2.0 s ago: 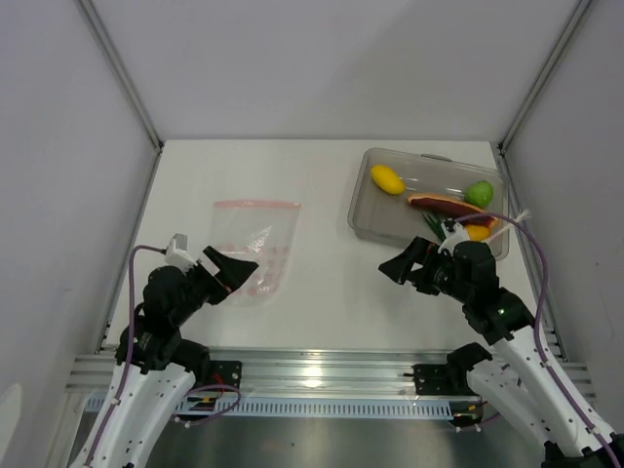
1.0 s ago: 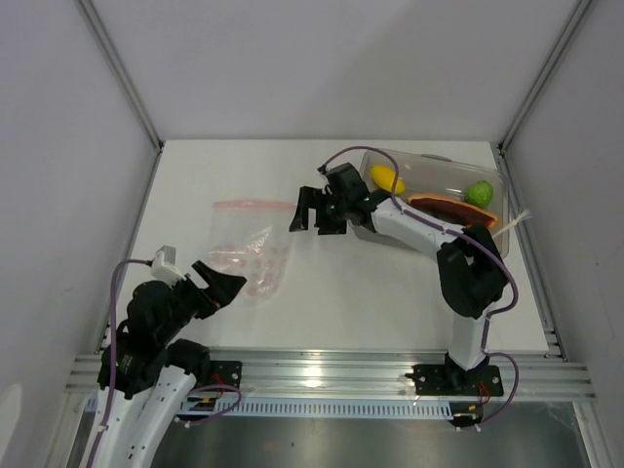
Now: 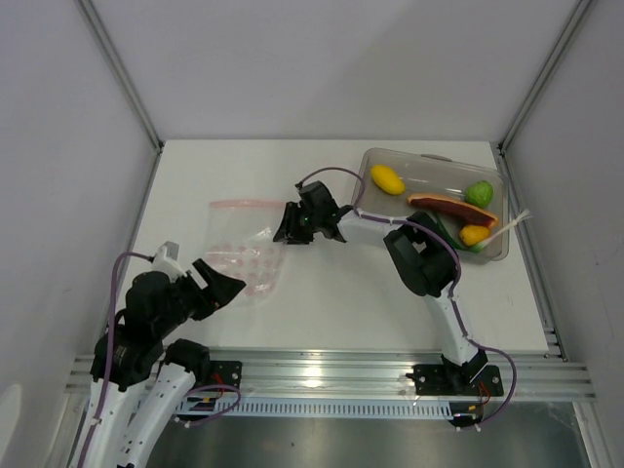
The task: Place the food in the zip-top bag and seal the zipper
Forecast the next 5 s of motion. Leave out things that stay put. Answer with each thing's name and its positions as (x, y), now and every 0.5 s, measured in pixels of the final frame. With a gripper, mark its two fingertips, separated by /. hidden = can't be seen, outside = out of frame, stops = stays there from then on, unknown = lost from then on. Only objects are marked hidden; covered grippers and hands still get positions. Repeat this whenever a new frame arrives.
clear zip-top bag with pink zipper: (248, 247) (252, 248) (275, 251) (290, 263) (292, 281) (293, 286) (293, 288) (290, 289) (287, 286) (268, 267) (248, 247)
robot's left gripper: (223, 294)/(243, 281) (222, 292)/(240, 278) (246, 273)/(260, 249) (256, 260)/(265, 231) (259, 264)/(267, 232) (265, 259)/(274, 228) (267, 252)/(276, 221) (268, 245)/(278, 217) (278, 243)/(283, 234) (274, 241)/(274, 241) (253, 216)/(253, 216)
robot's right gripper: (275, 240)/(284, 242) (282, 238)/(282, 238) (290, 239)/(290, 239) (312, 264)/(312, 264) (310, 285)/(310, 285) (309, 291)/(309, 291) (308, 294)/(308, 294) (305, 295)/(305, 295) (305, 294)/(305, 294) (306, 292)/(308, 288) (312, 289)/(343, 259)

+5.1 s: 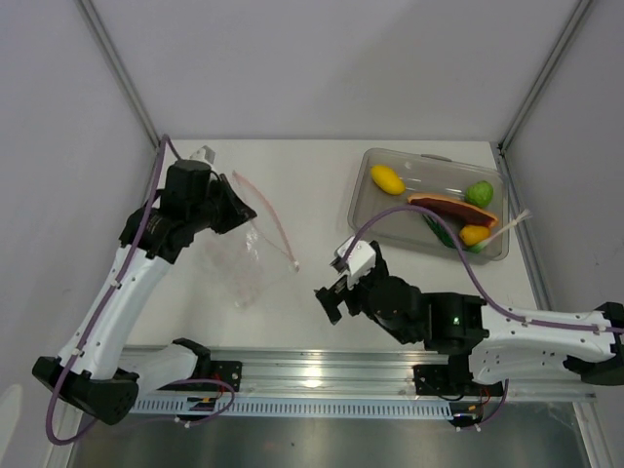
clear zip-top bag with pink zipper: (245, 244) (249, 238) (271, 241) (279, 246) (277, 249) (275, 253) (274, 256) (274, 256) (274, 257) (275, 264) (278, 271)
green onion: (472, 238) (472, 238) (472, 238) (472, 238) (472, 238) (472, 238) (472, 238) (471, 238) (467, 237) (450, 216) (415, 225)
robot's left gripper: (254, 213)/(254, 213) (274, 228)/(274, 228) (297, 230)/(297, 230) (308, 237)/(308, 237) (307, 241)/(307, 241) (305, 244)/(305, 244) (304, 246)/(304, 246) (304, 247)/(304, 247) (304, 249)/(304, 249) (305, 256)/(305, 256) (308, 260)/(308, 260)
robot's right gripper: (316, 288)/(348, 259) (359, 246)/(393, 240) (402, 216)/(428, 231) (443, 212)/(469, 234) (497, 207)/(521, 232) (505, 207)/(526, 226) (506, 213)/(521, 227) (505, 220)/(513, 228) (508, 221)/(509, 222) (492, 182)/(493, 183) (444, 177)/(445, 178)

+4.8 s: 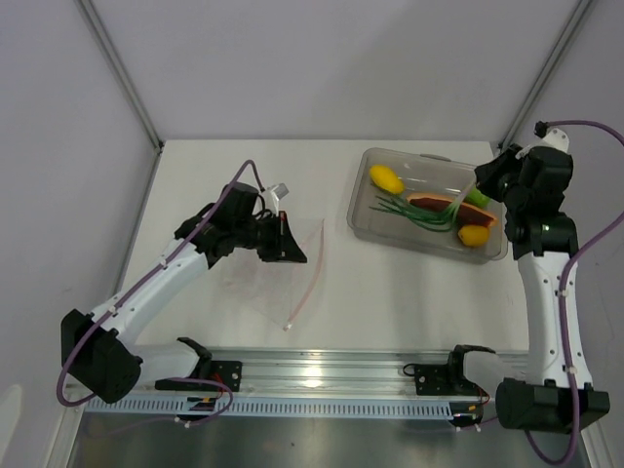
clear zip-top bag with pink zipper: (276, 268) (280, 273) (285, 277) (289, 279) (290, 281) (288, 281) (287, 280) (291, 280) (300, 280) (310, 278) (310, 278)
green onion: (435, 208) (395, 242) (359, 267) (326, 272) (315, 275) (309, 277) (304, 277) (304, 279) (312, 284) (321, 287) (318, 292)
robot's left gripper: (306, 260)/(306, 260) (311, 262)/(311, 262) (315, 266)/(315, 266) (315, 265)/(315, 265) (315, 267)/(315, 267) (315, 267)/(315, 267) (315, 268)/(315, 268) (316, 270)/(316, 270) (318, 268)/(318, 268) (316, 267)/(316, 267) (312, 263)/(312, 263)
robot's right gripper: (480, 169)/(481, 170) (427, 180)/(428, 180) (378, 210)/(379, 209) (341, 214)/(342, 213) (334, 211)/(335, 210) (326, 214)/(327, 213) (320, 213)/(321, 212) (322, 214)/(323, 213) (337, 218)/(337, 217) (343, 228)/(344, 227) (340, 237)/(341, 236)

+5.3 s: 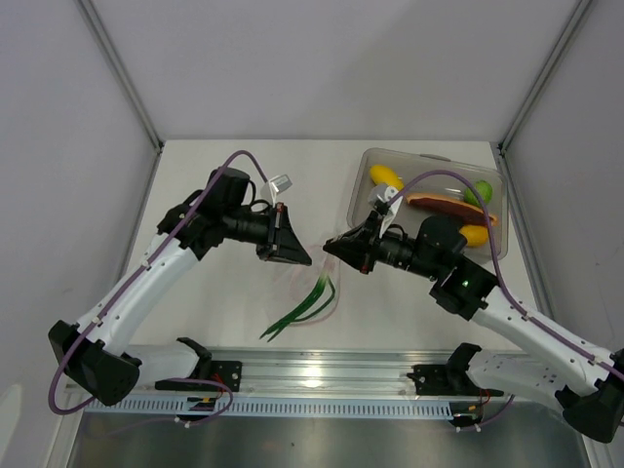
clear zip-top bag with pink zipper: (308, 279) (307, 278) (306, 279) (314, 277) (323, 276) (323, 275) (304, 272) (306, 270) (303, 274) stops
green onion: (312, 295) (313, 295) (308, 297) (312, 292) (310, 296) (315, 291) (311, 280) (312, 277) (317, 270) stops
robot's left gripper: (311, 261)/(311, 261) (310, 257)/(310, 257) (308, 257)/(308, 257) (315, 259)/(315, 259) (318, 253)/(318, 253) (321, 247)/(321, 247) (314, 249)/(314, 249) stops
robot's right gripper: (325, 244)/(326, 243) (326, 243)/(327, 243) (319, 253)/(320, 252) (325, 239)/(326, 238) (310, 266)/(311, 265) (320, 261)/(321, 259) (308, 259)/(334, 232) (325, 259)/(348, 243) (340, 231)/(363, 218) (325, 230)/(338, 218) (328, 219)/(339, 210)

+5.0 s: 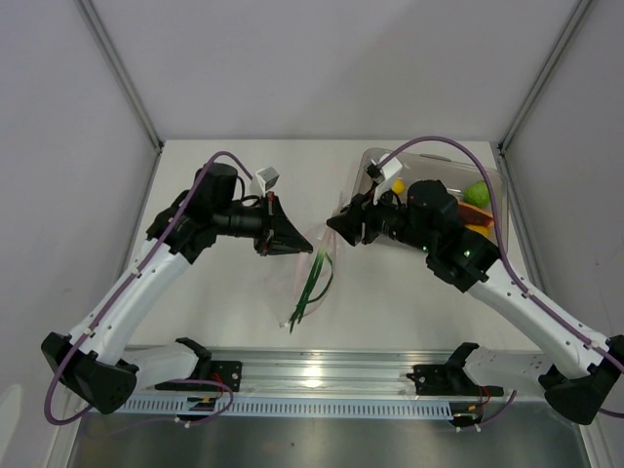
clear zip-top bag with pink zipper: (303, 275) (308, 274) (322, 267) (321, 267) (318, 273) (310, 273) (301, 274) (296, 273) (291, 270) stops
green onion: (318, 270) (320, 267) (327, 264) (324, 273) (321, 279) (311, 282) (300, 284) (291, 284) (283, 278) (279, 276) (278, 275)
robot's left gripper: (312, 248)/(312, 248) (314, 248)/(314, 248) (318, 245)/(318, 245) (320, 240)/(320, 240) (321, 243)/(321, 243) (309, 243)/(309, 243) (297, 246)/(297, 246) (301, 244)/(301, 244) (304, 241)/(304, 241) stops
robot's right gripper: (328, 220)/(340, 210) (328, 214)/(328, 214) (334, 215)/(334, 215) (316, 254)/(336, 228) (346, 232)/(374, 218) (397, 197)/(423, 206) (454, 196)/(469, 218) (465, 204)/(472, 224) (468, 207)/(472, 228) (463, 205)/(466, 223) (463, 210)/(463, 211)

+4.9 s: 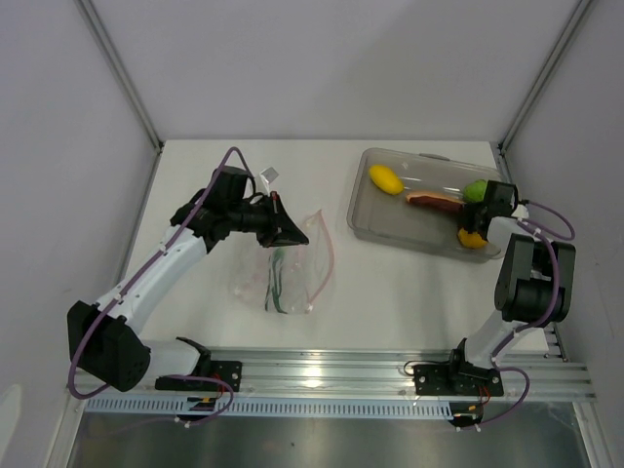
clear zip-top bag with pink zipper: (287, 268) (288, 267) (290, 259) (290, 258) (290, 258) (291, 258) (294, 258) (299, 256) stops
dark red meat slab with orange rind: (449, 205) (447, 194) (414, 184) (380, 201) (373, 199) (356, 207) (335, 223) (307, 256) stops
robot's left gripper: (307, 240)/(307, 240) (307, 240)/(307, 240) (305, 229)/(305, 229) (304, 228)/(304, 228) (304, 228)/(304, 228) (305, 229)/(305, 229) (309, 228)/(309, 228) (312, 223)/(312, 223) (312, 224)/(312, 224) (311, 227)/(311, 227) (311, 229)/(311, 229)
robot's right gripper: (462, 210)/(463, 216) (456, 192)/(457, 193) (423, 182)/(424, 183) (384, 207)/(385, 207) (385, 198)/(386, 198) (367, 205)/(368, 205) (343, 222)/(344, 222) (313, 228)/(346, 225) (350, 215)/(375, 216) (360, 221)/(386, 226) (393, 194)/(419, 205)

